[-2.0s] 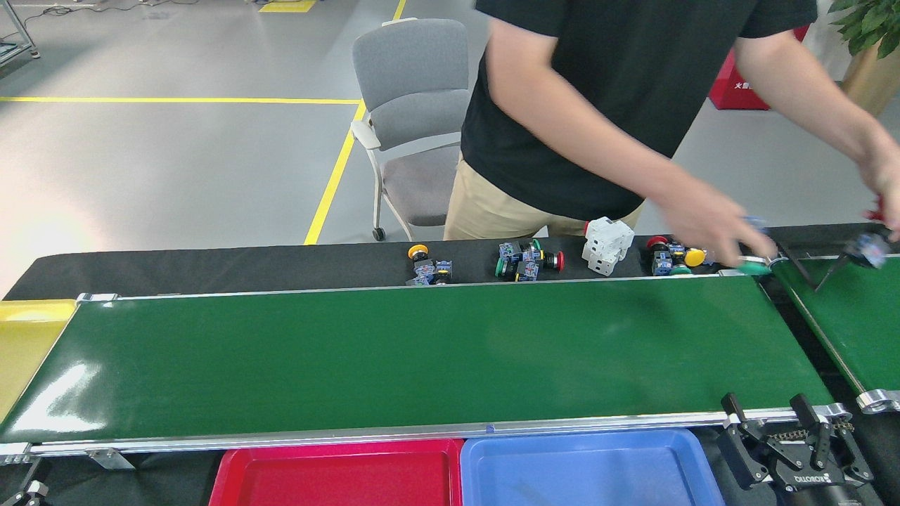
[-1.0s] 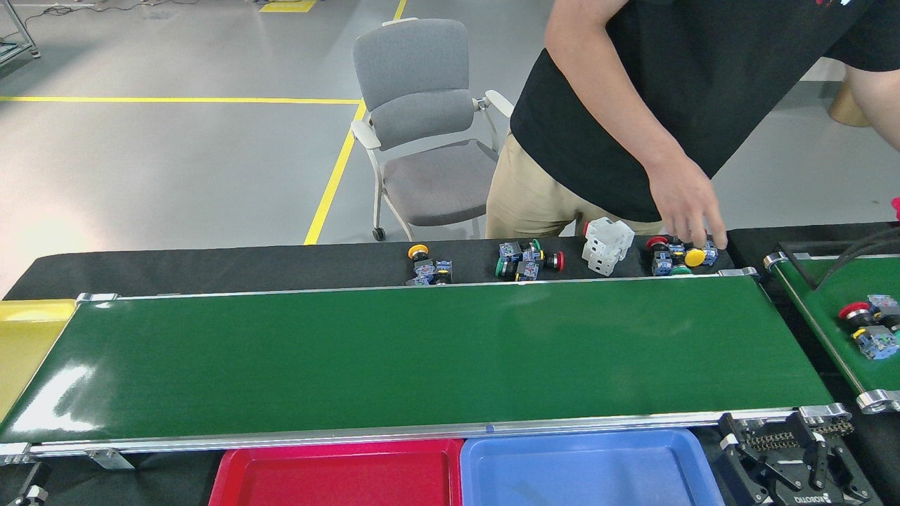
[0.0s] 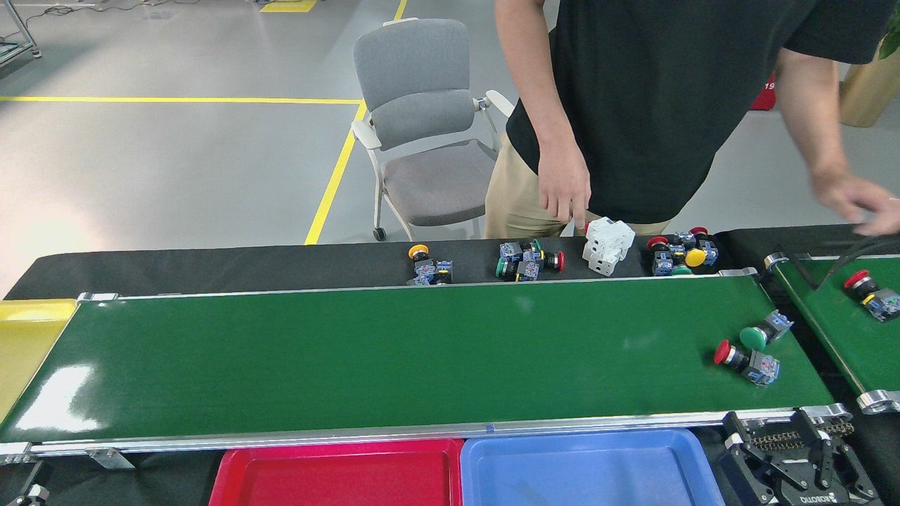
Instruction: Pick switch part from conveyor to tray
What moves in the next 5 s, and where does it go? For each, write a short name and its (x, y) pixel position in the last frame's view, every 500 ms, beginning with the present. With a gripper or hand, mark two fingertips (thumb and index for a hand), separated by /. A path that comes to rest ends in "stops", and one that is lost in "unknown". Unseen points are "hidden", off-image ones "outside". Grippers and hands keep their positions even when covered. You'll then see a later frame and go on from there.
red push-button switch: (747, 363) (721, 364) (695, 366) (672, 367) (652, 360) (583, 378) (424, 470) (395, 487) stops
green push-button switch: (765, 330) (742, 331) (717, 333) (695, 336) (675, 336) (650, 335) (625, 338) (591, 339) (556, 339) (528, 339) (504, 339)
red push-button switch: (873, 295) (855, 300) (832, 310) (796, 321) (760, 321) (735, 323) (712, 326) (677, 325) (642, 324) (612, 324) (590, 326)
red push-button switch: hidden (897, 299) (885, 306) (866, 316) (827, 329) (769, 352) (743, 355) (708, 355) (674, 353) (645, 353) (625, 350)
green push-button switch: hidden hidden hidden (886, 305) (867, 317) (828, 329) (778, 351) (738, 353) (702, 352) (673, 352) (653, 352)
white circuit breaker: hidden hidden hidden hidden hidden hidden (875, 316) (862, 321) (822, 326) (788, 339) (769, 345)
white circuit breaker: (606, 245) (606, 248) (605, 253) (612, 255) (615, 256) (616, 256) (619, 258) (617, 258) (610, 256) (614, 257) (637, 260)
yellow push-button switch: (699, 256) (699, 256) (702, 256) (707, 258) (714, 251) (723, 231) hidden (896, 297) (880, 301) (858, 304) (849, 316)
human hand on the left: (586, 211)/(581, 232) (614, 236)/(605, 256) (620, 223)/(620, 247) (639, 208)/(640, 227) (615, 209)/(610, 227) (609, 210)/(603, 228) (605, 208)/(597, 225) (614, 221)/(607, 243) (605, 219)/(598, 245) (602, 216)/(594, 241) (599, 219)/(593, 239)
human hand on the right: (858, 221)/(865, 232) (680, 246)/(718, 263) (643, 250)/(689, 271) outside (717, 213)/(739, 238) (745, 220)/(766, 245) (848, 224)/(870, 245) (743, 223)/(754, 252) outside outside (637, 240)/(653, 276)
robot's left gripper: outside/(48, 468) outside/(48, 468) outside/(50, 468) outside/(51, 464) outside/(58, 461) outside/(58, 461) outside/(60, 453) outside/(59, 455) outside/(59, 456) outside/(58, 457) (0, 455)/(69, 456)
robot's right gripper: (799, 415)/(734, 416) (799, 415)/(734, 416) (786, 418)/(724, 419) (712, 377)/(661, 383) (658, 364)/(655, 364) (564, 369)/(559, 371) (413, 469)/outside (480, 371)/(429, 408) (712, 433)/(647, 429) (682, 406)/(619, 407) (609, 353)/(551, 352)

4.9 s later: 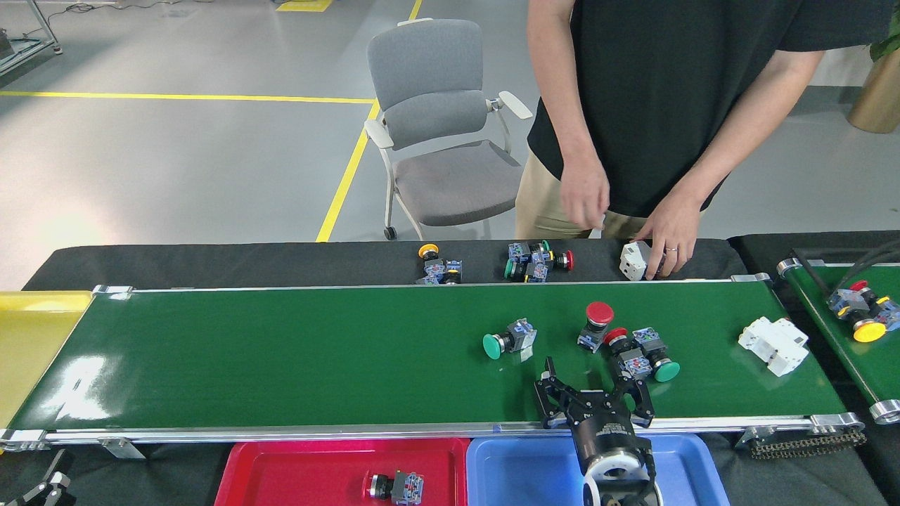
green push-button switch: (509, 339) (483, 339) (457, 339) (435, 339) (402, 340) (370, 340) (342, 342) (315, 372) (300, 406) hidden hidden
red push-button switch: (595, 326) (568, 327) (544, 334) (414, 458) (405, 476) (406, 477) (392, 487) (382, 493) hidden hidden hidden
red push-button switch: (627, 354) (612, 333) (586, 326) (564, 326) (532, 326) (501, 326) (472, 326) (445, 327) (418, 328) (395, 328) (373, 326)
green push-button switch: (655, 354) (643, 344) (616, 343) (594, 344) (559, 344) (528, 343) (497, 344) (469, 344) (442, 345) (417, 345) (394, 344)
white circuit breaker: (773, 344) (747, 347) (721, 347) (699, 348) (666, 347) (633, 346) (603, 346) (576, 346) (550, 348) (527, 348) (508, 341)
white circuit breaker: (634, 260) (650, 261) (645, 259) hidden hidden (882, 305) (862, 309) (844, 315) (810, 324) (763, 330) (744, 334)
yellow push-button switch: (856, 315) (816, 322) (797, 329) (771, 333) (739, 332) (707, 331) (677, 330) (651, 332) (626, 334) (602, 336) (580, 337)
red push-button switch: hidden (895, 309) (881, 313) (866, 321) (812, 333) (774, 336) (744, 336) (717, 337) (693, 339) (670, 342) (646, 344)
green push-button switch: hidden hidden hidden hidden hidden hidden hidden hidden (879, 292) (860, 296) (849, 313)
human hand on the left: (605, 211)/(595, 229) (577, 256)/(586, 279) (601, 233)/(587, 270) (624, 215)/(588, 248) (707, 173)/(682, 226) (746, 148)/(740, 190) (678, 175)/(672, 204) (634, 197)/(626, 218) (631, 201)/(623, 221) (613, 213)/(600, 229) (546, 251)/(512, 260)
human hand on the right: (634, 240)/(650, 278) (651, 236)/(669, 267) (636, 240)/(657, 274) outside (717, 166)/(717, 198) (747, 171)/(753, 206) outside outside outside outside outside
robot's left gripper: outside/(68, 456) (1, 455)/(69, 456) (1, 455)/(69, 456) (38, 435)/(103, 443) (244, 347)/(289, 382) (324, 336)/(365, 368) (325, 340)/(353, 357) (334, 343)/(336, 344) (269, 467)/outside (202, 458)/(260, 486) (157, 440)/(221, 455)
robot's right gripper: (611, 361)/(553, 362) (576, 329)/(561, 329) (545, 319)/(537, 319) (409, 440)/(376, 470) (419, 454)/outside (426, 453)/(376, 504) (403, 456)/(381, 481) (448, 422)/(398, 469) (636, 442)/(579, 453) (609, 393)/(549, 401) (544, 346)/(491, 355)

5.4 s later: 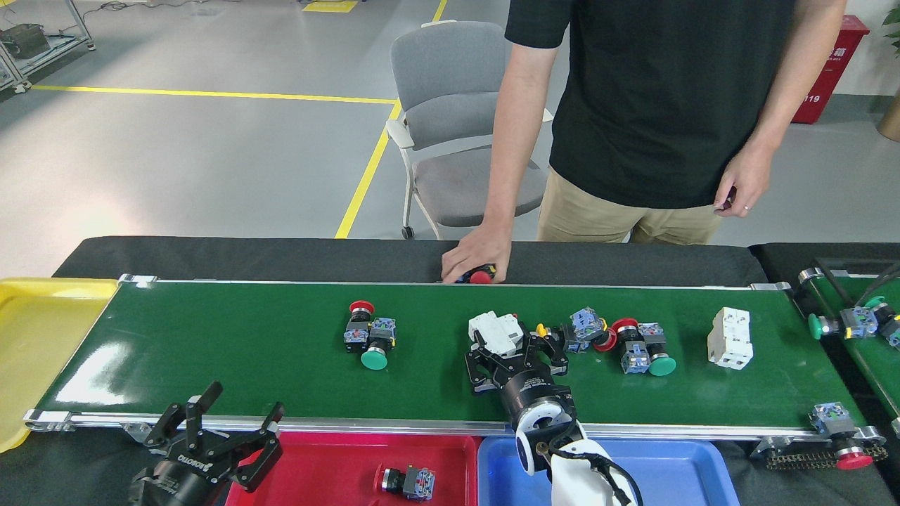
red push-button switch: (359, 325) (332, 326) (297, 330) (266, 328) (267, 328) (279, 331) (304, 442) (307, 474) stops
green push-button switch: (378, 343) (351, 344) (317, 347) (286, 338) (287, 340) (297, 346) (326, 466) (334, 498) stops
white circuit breaker: (495, 336) (538, 345) (623, 470) (635, 499) hidden hidden hidden hidden hidden hidden (641, 500)
white circuit breaker: (730, 337) (702, 335) (666, 331) (638, 331) (612, 333) (588, 335) (571, 337) (564, 338) (554, 402) (547, 493) hidden
yellow push-button switch: (564, 337) (540, 335) (504, 335) (476, 336) (452, 336) (429, 336) (408, 335) (379, 335) (347, 335) (316, 336) (285, 336)
red push-button switch: (630, 346) (603, 343) (569, 342) (540, 343) (516, 343) (492, 343) (470, 344) (442, 343) (410, 343) (377, 343) (347, 342)
green push-button switch: (842, 325) (802, 352) (766, 347) (738, 348) (714, 350) (690, 353) (671, 356) (641, 355) (608, 353) (574, 351) (543, 350)
green push-button switch: (886, 320) (867, 323) (822, 348) (791, 360) (766, 363) (742, 366) (724, 370) (693, 369) (659, 367) (624, 365) (593, 364)
yellow push-button switch: hidden hidden hidden hidden hidden hidden hidden (849, 363) (823, 379) (779, 400) (747, 398)
green push-button switch: hidden hidden hidden hidden hidden hidden hidden hidden hidden (849, 351) (791, 362)
red push-button switch: (840, 436) (815, 472) (805, 475) (807, 477) (811, 479) (816, 482) (826, 489) (853, 487) hidden hidden (887, 315)
human hand on the left: (499, 278)/(450, 282) (657, 200)/(644, 241) (595, 215)/(587, 245) (475, 270)/(436, 275) (524, 255)/(494, 265) (617, 221)/(609, 243) (564, 220)/(555, 233) (566, 185)/(557, 197) (593, 190)/(584, 202) (633, 219)/(624, 233) (550, 194)/(542, 206)
human hand on the right: (717, 205)/(727, 214) (655, 200)/(650, 247) outside (855, 201)/(894, 218) outside outside (714, 221)/(731, 233) (799, 366)/(826, 367) (817, 359)/(841, 358) outside outside
robot's left gripper: (222, 389)/(279, 409) (272, 360)/(325, 375) (270, 356)/(322, 369) (245, 335)/(297, 342) (262, 335)/(278, 336) (292, 354)/(308, 359) (285, 466)/(331, 505) (156, 442)/(216, 457) (131, 449)/(194, 458) (216, 380)/(269, 402) (212, 358)/(259, 371)
robot's right gripper: (510, 327)/(494, 330) (550, 335)/(532, 345) (682, 476)/outside (699, 441)/(652, 460) (728, 387)/(665, 383) (671, 393)/(608, 390) (581, 331)/(562, 331) (550, 327)/(549, 327) (557, 418)/(543, 428) (595, 418)/(552, 454) (720, 404)/(659, 397)

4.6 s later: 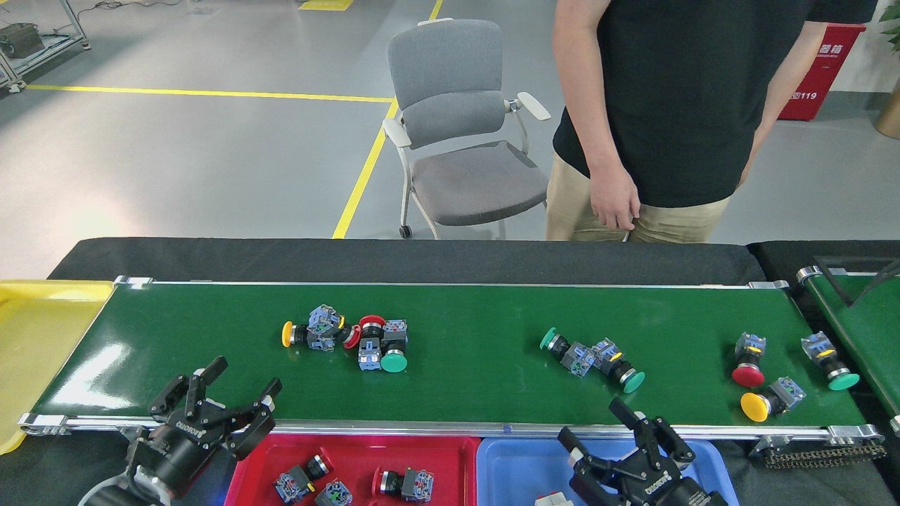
yellow push-button switch: (309, 336) (280, 336) (249, 336) (246, 331) (266, 392) (299, 481) (318, 502) stops
red push-button switch: (370, 343) (342, 342) (308, 343) (294, 340) (279, 363) (263, 396) (237, 396) (205, 395) (176, 395) (169, 394) (189, 409)
green push-button switch: (568, 351) (537, 350) (504, 350) (478, 349) (451, 349) (425, 349) (400, 349) (369, 349) (342, 347) (309, 348) (279, 348)
green push-button switch: (617, 365) (588, 364) (553, 363) (525, 361) (490, 385) (454, 421) (439, 428) (430, 461) hidden hidden hidden
yellow push-button switch: (772, 399) (741, 398) (705, 396) (675, 395) (646, 397) (619, 401) (591, 401) (558, 400) (527, 398) (491, 397) (458, 396)
green push-button switch: (830, 361) (783, 363) (746, 361) (719, 361) (693, 363) (668, 366) (642, 367) (611, 366) (580, 364) (546, 363) (515, 361)
red push-button switch: hidden (887, 315) (855, 313) (821, 337) (795, 351) (773, 357) (748, 358) (717, 357) (688, 356) (654, 354) (622, 352)
human hand on the left: (636, 215)/(629, 229) (532, 190)/(524, 201) (541, 187)/(534, 198) (557, 191)/(548, 202) (567, 193)/(557, 204) stops
human hand on the right: outside outside (712, 183)/(717, 188) (727, 188)/(731, 193) (739, 191)/(743, 197) (747, 193)/(751, 198) (750, 193)/(754, 198) (747, 193)/(752, 198) (747, 193)/(751, 198) (741, 192)/(745, 198) (738, 191)/(743, 197)
robot's left gripper: (227, 366)/(277, 387) (216, 357)/(262, 370) (226, 332)/(274, 339) (231, 322)/(259, 324) (281, 368)/(295, 377) (290, 451)/(331, 501) (180, 432)/(239, 451) (147, 419)/(208, 428) (131, 405)/(191, 410) (132, 397)/(188, 398) (179, 389)/(191, 391)
robot's right gripper: (611, 406)/(565, 435) (738, 432)/(674, 425) (683, 392)/(620, 395) (545, 358)/(507, 366) (514, 359)/(507, 360) (481, 410)/(435, 452) (468, 414)/(424, 459) (463, 415)/(421, 464) (459, 410)/(418, 462) (644, 358)/(582, 363) (677, 424)/(611, 422)

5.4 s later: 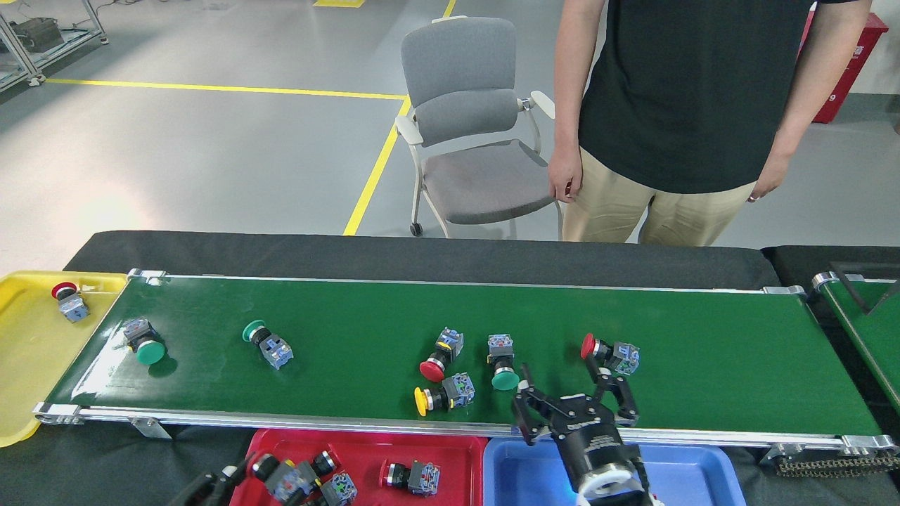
red push-button switch: (283, 478) (334, 496) (342, 495) (338, 494) (336, 494) (337, 496) (339, 497) (357, 496) stops
green push-button switch: (269, 344) (245, 342) (223, 336) (193, 338) (169, 332) (209, 378) (264, 436) hidden hidden hidden hidden
yellow push-button switch: (444, 395) (414, 391) (386, 386) (352, 385) (314, 386) (282, 387) (253, 388) (218, 389) (188, 389) (157, 389) (136, 385)
green push-button switch: (502, 361) (471, 346) (449, 333) (430, 328) (416, 444) (465, 475) (528, 481) stops
red push-button switch: (610, 354) (583, 355) (557, 352) (524, 348) (485, 346) (455, 346) (427, 346) (395, 347) (366, 347) (336, 346) (306, 346)
human hand on the right: (751, 193)/(755, 198) (759, 200)/(762, 206) (768, 202)/(771, 208) (760, 198)/(763, 204) (745, 192)/(748, 198) stops
robot's left gripper: (265, 469)/outside (202, 439)/(258, 465) (142, 399)/(202, 408) (166, 357)/(220, 361) (166, 333)/(208, 330) (196, 329)/(200, 329) (260, 432)/(275, 444) (261, 475)/outside (110, 435)/(174, 443) (114, 407)/(174, 408) (97, 395)/(157, 394)
robot's right gripper: (576, 358)/(518, 369) (507, 353)/(453, 368) (471, 329)/(465, 331) (441, 320)/(431, 324) (453, 417)/(420, 470) (542, 339)/(499, 366) (721, 378)/(669, 373) (791, 449)/(729, 439) (821, 455)/(749, 439) (801, 448)/(732, 439) (800, 447)/(731, 438)

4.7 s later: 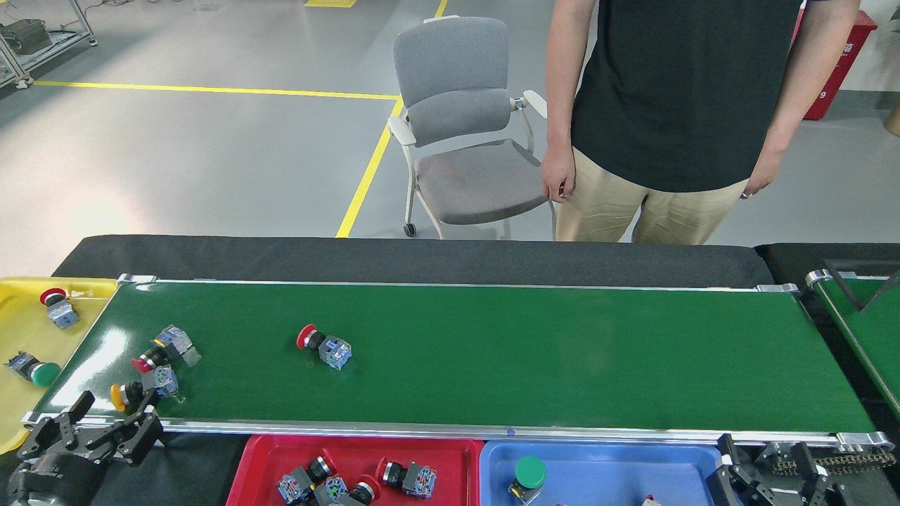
white circuit breaker: (650, 502) (650, 502) (647, 501) (647, 500) (648, 500) (648, 500) (646, 500) (641, 500) stops
yellow push-button switch: (145, 388) (131, 383) (152, 372) (221, 412) (310, 479) (330, 489) (329, 488) (324, 488) stops
green push-button switch: (527, 479) (527, 479) (525, 478) (524, 478) (526, 479) (526, 479) (524, 479) (520, 477) stops
red push-button switch: (323, 346) (294, 346) (265, 346) (237, 346) (211, 345) (183, 344) (155, 345) (123, 347) (94, 349) (148, 385) hidden
human hand on the left: (570, 191)/(561, 202) (568, 193)/(560, 204) (565, 192)/(557, 203) (565, 191)/(557, 202) (567, 191)/(558, 202) (567, 191)/(558, 202) (565, 191)/(556, 202) (560, 191)/(551, 202) (544, 191)/(536, 202) (540, 192)/(533, 203) (548, 193)/(541, 204)
human hand on the right: (742, 191)/(745, 197) (742, 191)/(745, 197) (738, 191)/(741, 197) (737, 191)/(740, 196) (740, 190)/(743, 195) (741, 190)/(744, 195) (738, 190)/(741, 195) (730, 190)/(733, 195) (711, 186)/(714, 192) (708, 186)/(711, 191) (718, 188)/(721, 194)
robot's left gripper: (96, 397)/(157, 397) (104, 392)/(163, 391) (137, 361)/(180, 357) (207, 383)/(218, 386) (303, 468)/(350, 505) (119, 440)/(181, 446) (91, 400)/(154, 403) (108, 364)/(167, 362) (78, 354)/(103, 348) (123, 360)/(126, 360) (239, 483)/outside
robot's right gripper: (800, 447)/(731, 438) (799, 446)/(730, 438) (781, 442)/(713, 436) (778, 442)/(711, 436) (778, 442)/(711, 436) (778, 442)/(711, 436) (786, 428)/(717, 419) (778, 419)/(708, 408) (731, 389)/(664, 385) (739, 387)/(670, 386) (750, 390)/(680, 388)

